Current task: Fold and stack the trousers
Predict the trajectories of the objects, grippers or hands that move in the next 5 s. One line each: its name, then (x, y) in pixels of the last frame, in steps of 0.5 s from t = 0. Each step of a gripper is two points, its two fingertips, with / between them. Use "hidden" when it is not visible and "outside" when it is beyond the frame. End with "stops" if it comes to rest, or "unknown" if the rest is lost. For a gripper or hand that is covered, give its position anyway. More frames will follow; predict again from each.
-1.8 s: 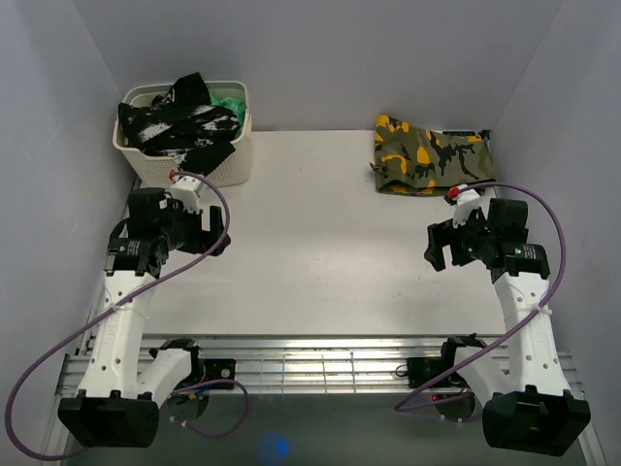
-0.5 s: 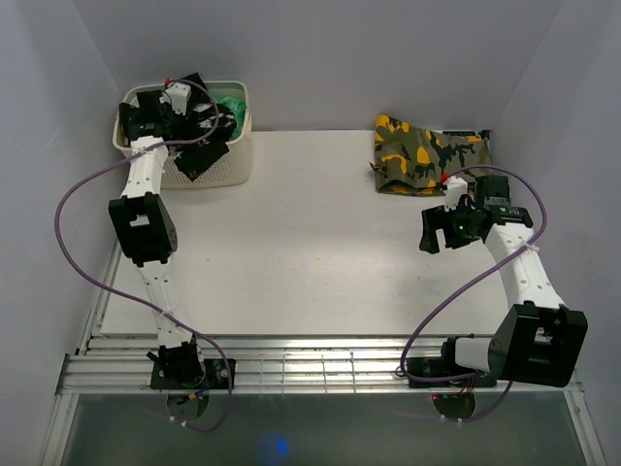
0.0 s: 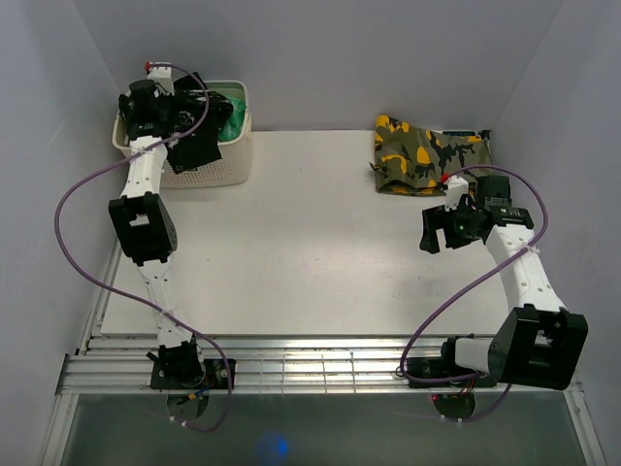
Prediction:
black and white tie-dye trousers: (181, 124) (171, 75) (186, 35) (240, 145) (287, 235) (304, 247) (302, 245) (301, 243) (313, 237) (334, 221) (317, 273)
robot's left gripper: (173, 109)/(173, 109) (145, 38)/(145, 38) outside (242, 98)/(242, 98) (302, 198)/(302, 198) (298, 176)/(314, 188) (222, 238)/(242, 241) (242, 244)/(243, 244) (191, 184)/(191, 184) (199, 145)/(199, 145) (200, 253)/(212, 270)
robot's right gripper: (421, 246)/(447, 238) (422, 240)/(449, 231) (421, 238)/(447, 228) (418, 240)/(443, 228) (412, 253)/(434, 240) (394, 259)/(414, 246) (359, 268)/(378, 256) (365, 251)/(366, 250) (397, 216)/(398, 215) (440, 134)/(441, 132) (430, 291)/(435, 275)

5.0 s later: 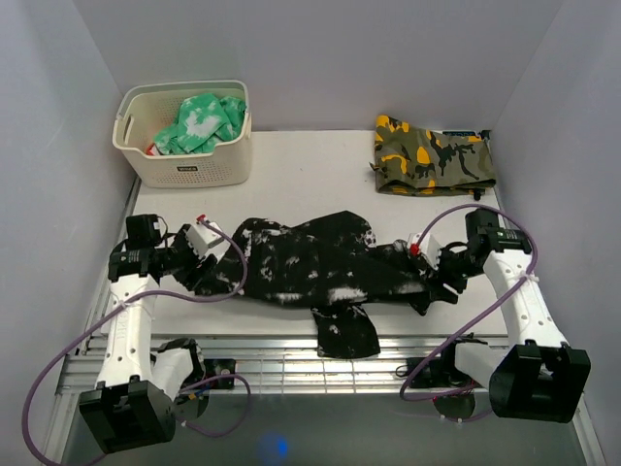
black and white tie-dye trousers: (317, 273) (311, 277) (310, 276) (301, 263) (293, 249) (285, 240) (276, 234) (268, 228) (289, 214) (293, 252) (295, 266)
robot's left gripper: (198, 255)/(212, 274) (203, 241)/(218, 259) (215, 251)/(233, 258) (241, 242)/(241, 242) (213, 195)/(213, 195) (188, 172)/(188, 172) (176, 186)/(177, 187) (183, 180)/(184, 181) (204, 120)/(204, 121) (189, 214)/(189, 215) (183, 251)/(203, 271)
robot's right gripper: (431, 297)/(436, 277) (438, 293)/(445, 268) (433, 283)/(442, 263) (437, 266)/(438, 262) (437, 266)/(447, 240) (392, 265)/(398, 240) (367, 219)/(381, 203) (342, 238)/(349, 229) (456, 163)/(456, 163) (473, 238)/(487, 235) (421, 208)/(435, 198)

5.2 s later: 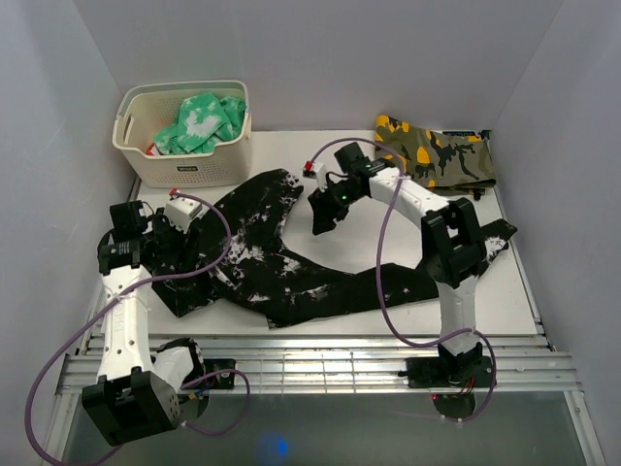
black and white tie-dye trousers: (297, 265) (297, 265) (297, 265) (298, 261) (314, 241) (322, 246) (320, 260) (320, 260) (315, 259) (308, 259) (299, 260)
robot's left gripper: (179, 241)/(199, 253) (178, 247)/(197, 258) (178, 249)/(196, 259) (181, 252)/(188, 256) (182, 252)/(182, 252) (170, 262)/(170, 262) (151, 221)/(171, 231) (176, 223)/(194, 226) (193, 219)/(203, 220) (184, 219)/(184, 219) (155, 220)/(155, 220)
robot's right gripper: (314, 233)/(321, 223) (287, 237)/(292, 234) (280, 246)/(283, 245) (293, 242)/(293, 242) (357, 195)/(357, 195) (447, 189)/(447, 189) (464, 205)/(464, 205) (461, 219)/(461, 219) (467, 215)/(467, 215) (470, 197)/(470, 197) (433, 258)/(439, 234)

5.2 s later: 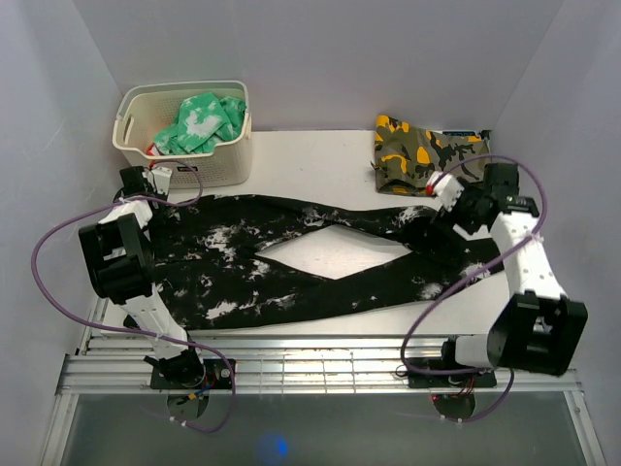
black and white tie-dye trousers: (295, 260) (295, 260) (297, 248) (299, 251) (301, 255) (301, 255) (299, 248) (302, 264) (303, 266) (303, 266) (311, 274)
robot's left gripper: (154, 219)/(154, 219) (154, 220)/(154, 220) (159, 210)/(159, 210) (161, 207)/(173, 209) (167, 214)/(184, 220) (180, 247)/(195, 251) (181, 257)/(193, 260) (182, 256)/(182, 256) (170, 254)/(172, 254) (160, 234)/(175, 237) (168, 242)/(178, 243)
robot's right gripper: (446, 233)/(462, 208) (440, 249)/(455, 237) (489, 180)/(489, 180) (480, 244)/(495, 223) (499, 214)/(510, 192) (438, 259)/(438, 243) (436, 260)/(435, 246) (474, 233)/(474, 233) (486, 330)/(488, 300) (495, 231)/(508, 209) (454, 233)/(461, 226)

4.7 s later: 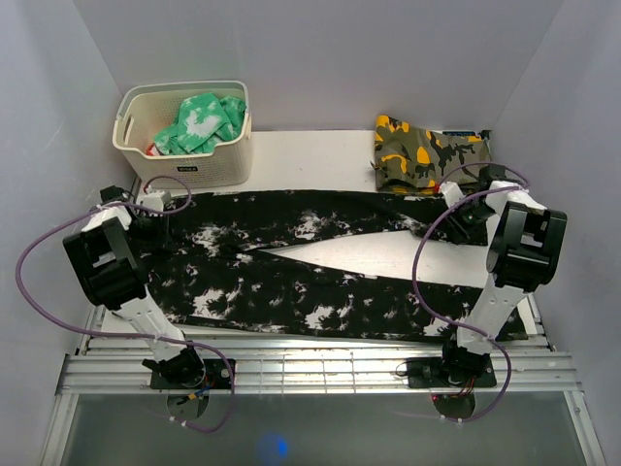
black and white tie-dye trousers: (303, 266) (316, 279) (316, 280) (316, 284) (318, 294) (318, 294) (318, 294) (318, 293) (318, 287) (318, 260) (315, 264)
robot's left gripper: (169, 249)/(177, 249) (170, 264)/(179, 266) (159, 206)/(172, 211) (165, 224)/(171, 227) (147, 225)/(159, 234) (156, 218)/(165, 230) (160, 227)/(168, 239) (160, 226)/(168, 239) (169, 225)/(169, 225) (167, 180)/(167, 180) (139, 206)/(139, 206)
robot's right gripper: (456, 243)/(462, 237) (497, 265)/(503, 259) (486, 217)/(498, 205) (464, 246)/(470, 238) (474, 265)/(482, 248) (480, 235)/(486, 213) (480, 246)/(481, 225) (481, 239)/(481, 239) (481, 226)/(482, 226) (491, 184)/(491, 184) (531, 234)/(531, 234)

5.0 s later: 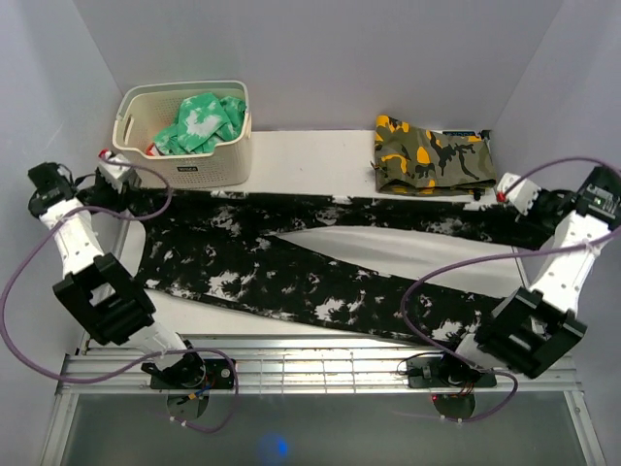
black and white tie-dye trousers: (315, 262) (306, 287) (303, 286) (301, 284) (305, 259) (306, 255) (307, 257) stops
robot's left gripper: (140, 191)/(140, 191) (154, 291)/(154, 291) (150, 284)/(150, 284) (150, 280)/(150, 280) (153, 274)/(153, 274) (143, 251)/(143, 251) (140, 256)/(140, 256) (118, 229)/(140, 249) (204, 251)/(214, 267) (194, 273)/(195, 274) (210, 251)/(216, 261)
robot's right gripper: (532, 214)/(532, 214) (491, 341)/(491, 341) (492, 338)/(492, 338) (493, 336)/(493, 336) (492, 252)/(492, 252) (493, 250)/(493, 250) (495, 270)/(495, 270) (528, 248)/(537, 216) (449, 265)/(451, 245) (439, 262)/(443, 255) (425, 258)/(428, 256)

